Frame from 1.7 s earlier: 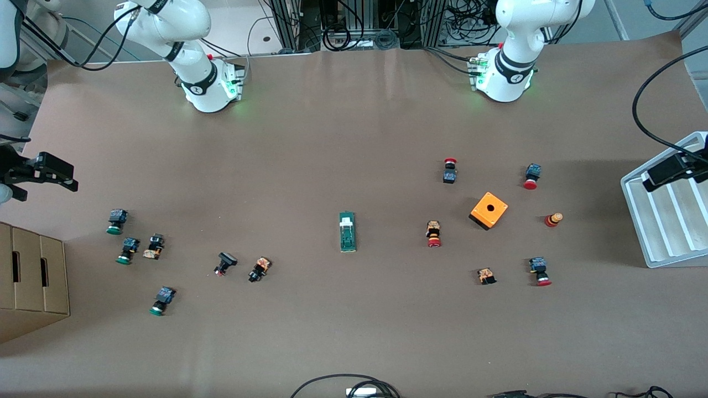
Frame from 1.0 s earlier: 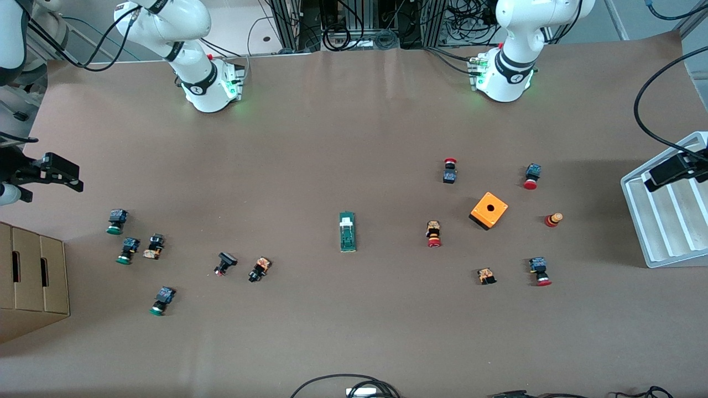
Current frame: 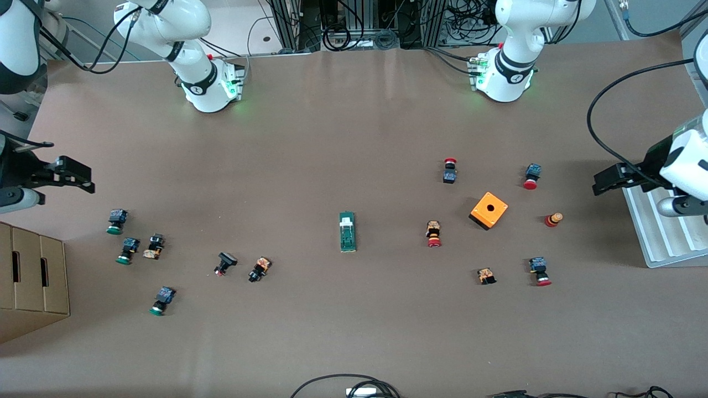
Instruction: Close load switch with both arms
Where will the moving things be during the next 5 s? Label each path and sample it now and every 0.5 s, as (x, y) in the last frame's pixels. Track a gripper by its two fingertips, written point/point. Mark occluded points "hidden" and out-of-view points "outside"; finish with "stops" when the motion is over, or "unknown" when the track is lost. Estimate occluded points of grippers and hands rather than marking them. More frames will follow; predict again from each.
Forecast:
robot's left gripper: (599, 190)/(644, 186) (588, 190)/(633, 188) (578, 190)/(622, 189) (564, 189)/(610, 191) (529, 195)/(575, 196) (468, 164)/(516, 160) (433, 126)/(479, 117) (392, 114)/(433, 100) (367, 97)/(405, 82) (347, 101)/(380, 88) (338, 117)/(369, 104)

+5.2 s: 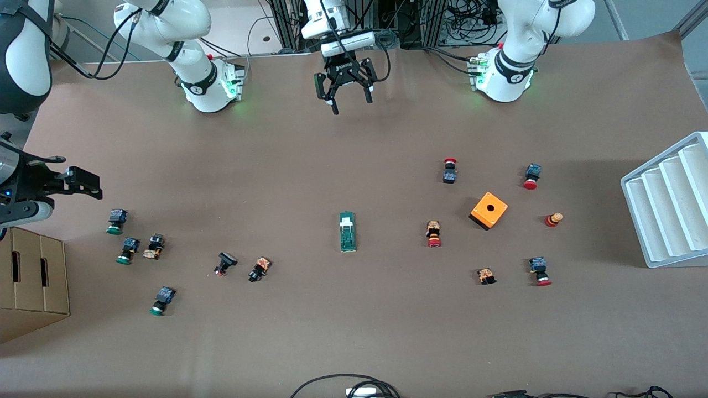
robot's left gripper: (339, 117)/(369, 106) (332, 127)/(363, 120) (331, 151)/(363, 144) (334, 164)/(365, 157) (336, 182)/(366, 176) (332, 196)/(362, 190) (329, 199)/(359, 195) (330, 204)/(359, 201) (335, 208)/(363, 205) (336, 213)/(363, 209) (336, 220)/(364, 217)
robot's right gripper: (56, 204)/(100, 195) (56, 204)/(100, 195) (56, 204)/(100, 195) (56, 204)/(100, 195) (57, 205)/(100, 196) (57, 205)/(101, 196) (57, 205)/(101, 196) (59, 206)/(102, 197) (60, 207)/(103, 197) (75, 210)/(117, 200) (93, 219)/(134, 210)

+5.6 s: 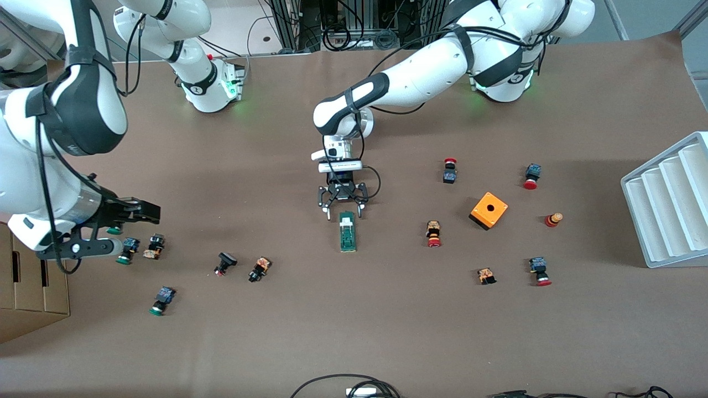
robot's right gripper: (117, 223)/(157, 220) (130, 224)/(169, 223) (145, 225)/(183, 225) (171, 226)/(208, 231) (208, 223)/(240, 237) (259, 221)/(284, 242) (305, 220)/(324, 246) (334, 225)/(347, 250) (343, 218)/(353, 240) (342, 218)/(350, 237) (348, 215)/(355, 233)

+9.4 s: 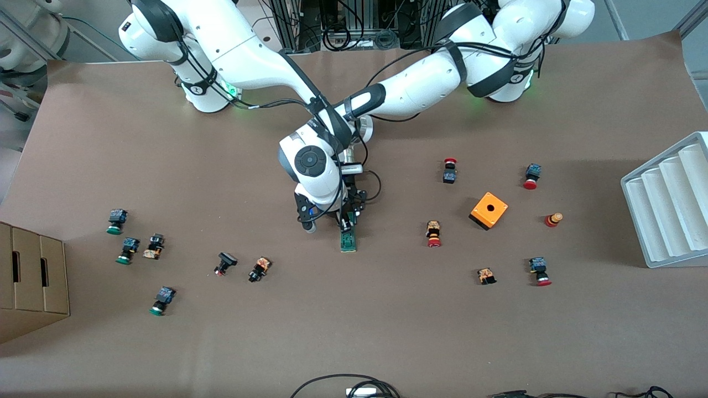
robot's right gripper: (344, 215)/(349, 230) (346, 218)/(350, 231) (346, 218)/(350, 229) (346, 218)/(349, 227) (346, 218)/(349, 226) (347, 219)/(348, 224) (347, 219)/(348, 224) (350, 228)/(351, 233) (351, 239)/(352, 244) (350, 245)/(351, 250) (350, 250)/(351, 255)

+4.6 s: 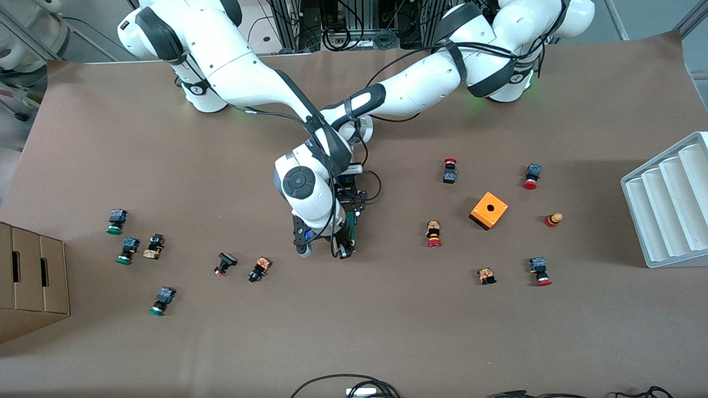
robot's left gripper: (344, 228)/(358, 226) (344, 228)/(358, 226) (344, 228)/(358, 226) (344, 228)/(358, 226) (344, 228)/(358, 226) (343, 228)/(358, 226) (336, 225)/(363, 222) (337, 223)/(364, 219) (333, 221)/(361, 215) (323, 213)/(352, 208) (317, 204)/(347, 198)
robot's right gripper: (350, 246)/(351, 251) (350, 250)/(351, 256) (349, 251)/(350, 256) (349, 251)/(350, 257) (349, 251)/(350, 258) (338, 239)/(343, 263) (311, 207)/(327, 235) (244, 181)/(272, 202) (131, 155)/(168, 161) (47, 154)/(87, 147) (17, 168)/(60, 160)

